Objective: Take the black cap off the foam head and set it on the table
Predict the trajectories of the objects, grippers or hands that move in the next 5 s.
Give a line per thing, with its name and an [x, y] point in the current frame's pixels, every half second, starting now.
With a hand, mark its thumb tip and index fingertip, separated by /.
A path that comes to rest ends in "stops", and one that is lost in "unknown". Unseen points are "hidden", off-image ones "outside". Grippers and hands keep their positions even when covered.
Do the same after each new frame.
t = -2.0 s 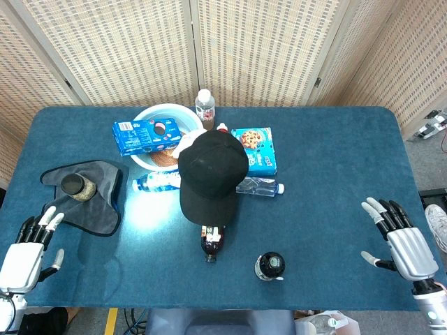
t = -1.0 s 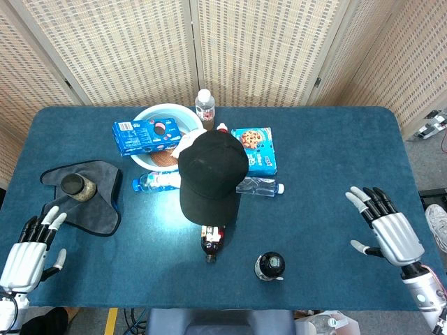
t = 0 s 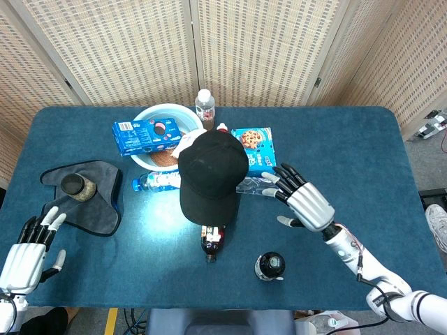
black cap: [212, 177] [212, 177] [212, 177] [212, 177] [211, 177] [210, 175] [210, 175] [210, 176] [210, 176] [211, 173] [208, 166]
right robot hand: [278, 218]/[263, 192] [261, 223]/[236, 197] [251, 224]/[222, 199] [243, 221]/[213, 201] [235, 221]/[207, 203] [228, 218]/[207, 204] [225, 217]/[204, 205] [222, 218]/[201, 207] [216, 217]/[196, 206] [213, 213]/[206, 208] [212, 204]/[209, 199]

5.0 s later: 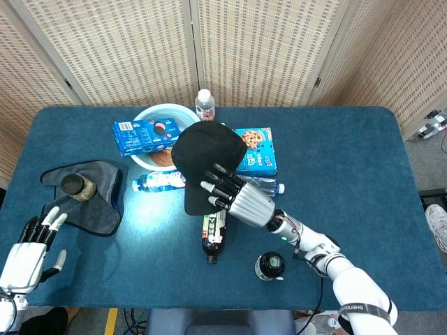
black cap: [208, 166] [188, 181] [191, 174] [211, 149] [254, 135] [284, 137] [297, 155] [293, 171] [293, 182] [299, 186] [304, 188]
right robot hand: [212, 204]/[209, 199] [210, 186]/[204, 178] [212, 161]/[204, 151] [248, 134]/[240, 121] [293, 121]/[285, 105] [323, 126]/[317, 110] [329, 145]/[325, 132] [320, 163]/[317, 152] [321, 183]/[317, 173] [334, 201]/[324, 165] [345, 209]/[338, 169]

